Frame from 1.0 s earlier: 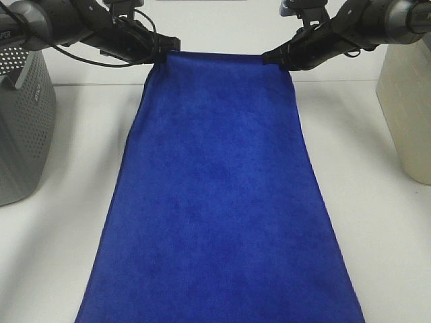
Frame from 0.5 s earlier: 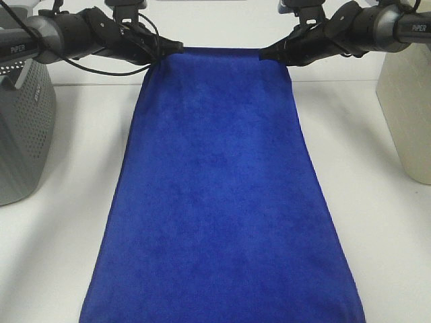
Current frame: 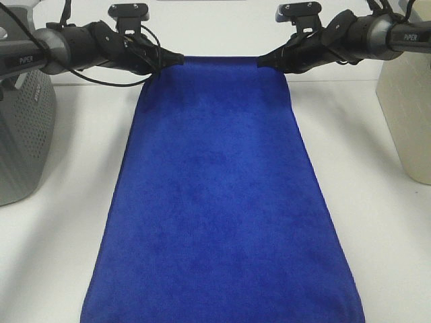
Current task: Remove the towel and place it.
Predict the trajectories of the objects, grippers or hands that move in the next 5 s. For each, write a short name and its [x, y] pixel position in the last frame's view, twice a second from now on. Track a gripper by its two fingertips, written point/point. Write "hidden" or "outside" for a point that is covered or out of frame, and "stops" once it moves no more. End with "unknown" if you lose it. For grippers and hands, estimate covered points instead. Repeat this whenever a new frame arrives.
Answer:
left gripper: [183, 58]/[183, 62] [183, 63]/[183, 66] [178, 57]/[177, 62] [171, 51]/[176, 62] [171, 50]/[176, 63] outside outside outside outside outside outside
right gripper: [257, 61]/[258, 65] [256, 63]/[257, 67] [259, 63]/[259, 67] [270, 59]/[262, 70] [271, 59]/[263, 70] outside outside outside outside outside outside

